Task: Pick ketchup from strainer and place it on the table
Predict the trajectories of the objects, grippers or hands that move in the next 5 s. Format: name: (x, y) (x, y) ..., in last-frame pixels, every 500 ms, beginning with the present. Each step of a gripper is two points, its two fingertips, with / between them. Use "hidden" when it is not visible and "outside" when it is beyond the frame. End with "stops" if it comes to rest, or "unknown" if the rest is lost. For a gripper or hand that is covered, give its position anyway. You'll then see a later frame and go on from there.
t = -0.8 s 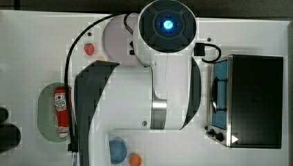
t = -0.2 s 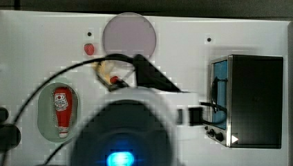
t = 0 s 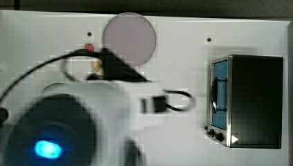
red ketchup bottle: hidden (63, 110) (63, 110) (63, 110) (63, 110) (63, 110) (63, 110) (61, 109) (52, 108) hidden hidden
gripper: (135, 108)/(105, 86) (76, 102)/(48, 93) (46, 116)/(19, 114) (47, 106)/(22, 108) (65, 113)/(44, 114) (69, 111)/(49, 111) (69, 107)/(54, 107) (69, 110)/(55, 109) (53, 109)/(37, 106) (61, 101)/(44, 99) (111, 81)/(93, 79)

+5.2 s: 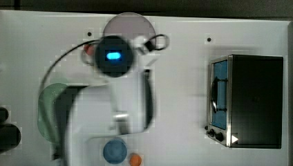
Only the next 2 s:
red ketchup bottle: hidden hidden (172, 86) (164, 88) (162, 89)
gripper: (136, 76)/(118, 73) (181, 87)/(165, 81) (171, 96)/(157, 92) (163, 100)/(145, 96) (167, 100)/(147, 94)

